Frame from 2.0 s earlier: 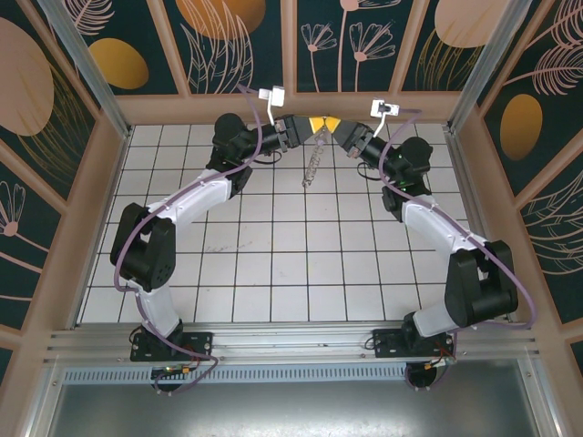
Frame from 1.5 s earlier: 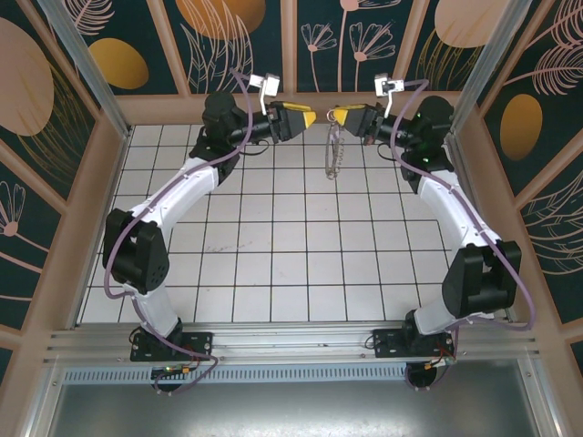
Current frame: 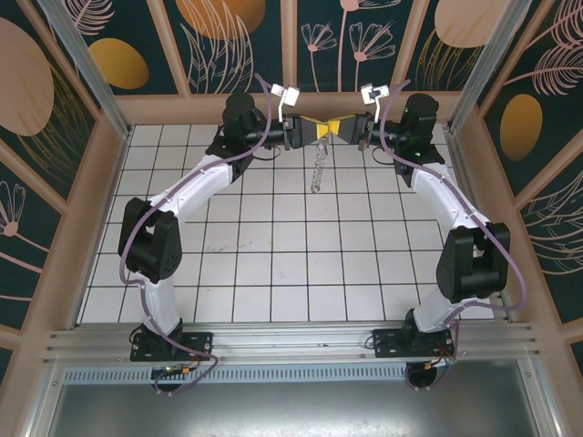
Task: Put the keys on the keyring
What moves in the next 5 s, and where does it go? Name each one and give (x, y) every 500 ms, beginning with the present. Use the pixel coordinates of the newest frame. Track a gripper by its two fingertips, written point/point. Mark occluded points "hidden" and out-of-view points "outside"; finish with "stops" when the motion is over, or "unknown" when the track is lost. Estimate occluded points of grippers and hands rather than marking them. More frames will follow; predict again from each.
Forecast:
metal keyring plate with rings: (320, 164) (324, 164) (328, 164) (328, 163) (320, 162) (310, 155) (310, 153) stops
key with purple tag: (323, 146) (324, 144) (325, 142) (325, 142) (323, 144) (317, 145) (317, 140) (317, 137) (317, 133) stops
robot's left gripper: (323, 126)/(325, 128) (324, 125)/(324, 126) (324, 124)/(324, 124) (324, 125)/(324, 125) (324, 125)/(324, 125) (324, 125)/(324, 126) (323, 125)/(323, 125) (318, 122)/(318, 122) (312, 113)/(312, 113) stops
robot's right gripper: (329, 124)/(329, 124) (329, 124)/(329, 124) (337, 126)/(339, 123) (346, 138)/(350, 134) (324, 143)/(327, 139) (317, 146)/(317, 145) (313, 148)/(316, 145) (351, 136)/(356, 132) (345, 112)/(346, 113) (335, 106)/(335, 107) (324, 110)/(324, 111)

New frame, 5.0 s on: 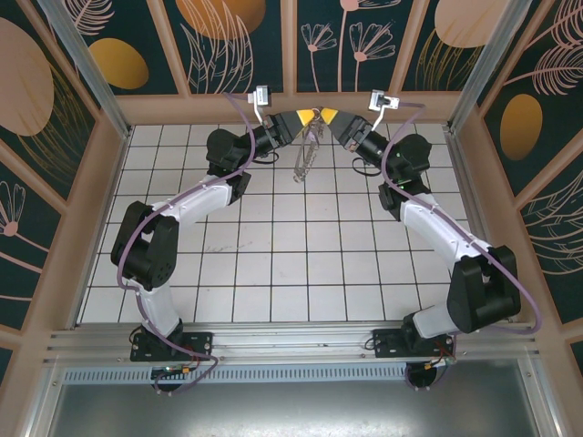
metal keyring plate with rings: (308, 151) (310, 155) (312, 154) (318, 152) (324, 155) (324, 161) (320, 164) stops
key with purple tag: (312, 133) (312, 133) (316, 133) (324, 133) (327, 137) (324, 142) (321, 146) stops
robot's left gripper: (311, 113)/(311, 113) (311, 113)/(311, 113) (311, 113)/(311, 113) (314, 115)/(314, 114) (308, 107)/(314, 111) (317, 123)/(320, 126) (319, 131)/(321, 133) (319, 127)/(321, 129) (319, 126)/(320, 127) stops
robot's right gripper: (324, 111)/(324, 111) (320, 111)/(320, 112) (318, 109)/(318, 110) (320, 112)/(320, 112) (335, 112)/(335, 112) (330, 128)/(330, 128) (328, 129)/(328, 129) (322, 128)/(322, 128) stops

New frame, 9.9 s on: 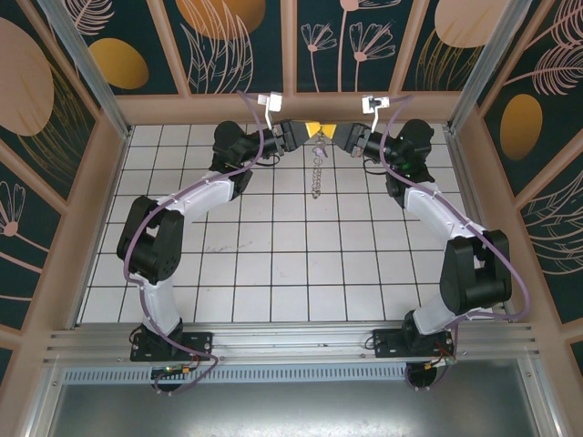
robot's right gripper: (324, 127)/(324, 127) (324, 128)/(324, 128) (323, 128)/(323, 128) (323, 128)/(323, 128) (323, 128)/(323, 128) (324, 130)/(324, 130) (333, 127)/(336, 126) (339, 149)/(345, 145) (333, 159)/(339, 152) (323, 157)/(329, 150) (323, 153)/(326, 149)

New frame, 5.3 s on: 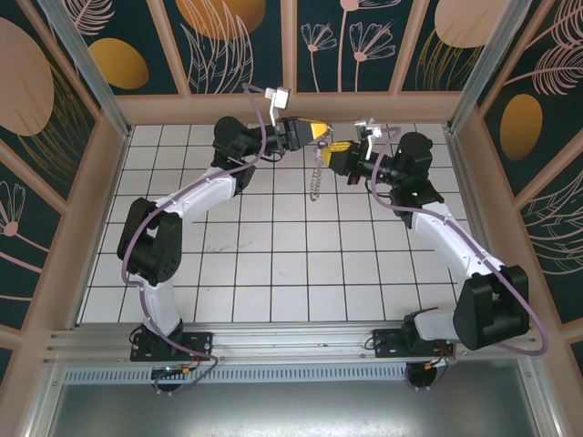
metal keyring plate with rings: (319, 167) (318, 165) (310, 165) (322, 169) (320, 172) (325, 177) (327, 177) (322, 167) (326, 159) (326, 153) (318, 144)
key with purple tag: (323, 148) (323, 146) (321, 144) (328, 147) (335, 148) (338, 144) (340, 141) (337, 135) (339, 126) (338, 127) (335, 133)
robot's left gripper: (324, 127)/(324, 127) (324, 126)/(324, 126) (324, 126)/(324, 126) (325, 131)/(325, 131) (325, 134)/(325, 134) (325, 135)/(325, 135) (326, 139)/(326, 139) (324, 137)/(324, 137) (323, 134)/(326, 139) (290, 125)/(296, 131) (261, 125)/(272, 129)
robot's right gripper: (322, 151)/(323, 150) (321, 149)/(322, 148) (318, 148)/(318, 148) (325, 154)/(325, 154) (333, 151)/(333, 151) (338, 144)/(338, 144) (335, 143)/(335, 143) (335, 141)/(335, 141) (339, 126)/(339, 126) (338, 124)/(338, 124) (328, 127)/(328, 127)

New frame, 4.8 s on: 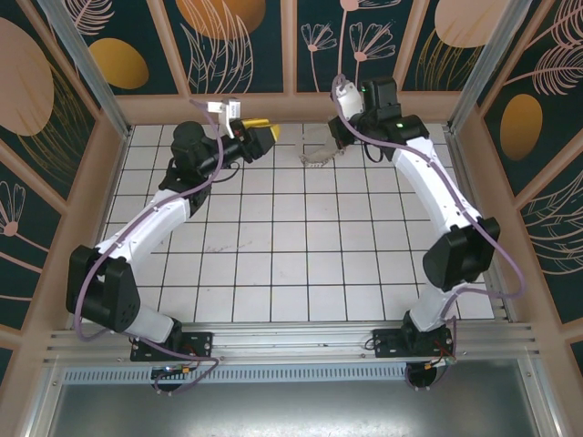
metal keyring plate with rings: (319, 146) (315, 140) (312, 157) (301, 176) (291, 195) (283, 208) stops
key with purple tag: (335, 133) hidden hidden hidden hidden (269, 236) stops
robot's left gripper: (267, 122)/(277, 127) (259, 127)/(270, 131) (258, 134)/(269, 137) (260, 132)/(270, 135) (263, 134)/(272, 136) (264, 133)/(273, 136) (265, 133)/(274, 136) (256, 134)/(274, 139) (212, 166)/(242, 168) (162, 197)/(197, 194) (155, 208)/(188, 204)
robot's right gripper: (332, 125)/(332, 125) (327, 128)/(327, 128) (309, 159)/(309, 159) (308, 185)/(308, 185) (289, 216)/(289, 216) (271, 236)/(275, 236) (266, 228)/(273, 227) (293, 216)/(303, 216) (351, 163)/(372, 167) (405, 177)/(434, 191) (404, 205)/(433, 216)

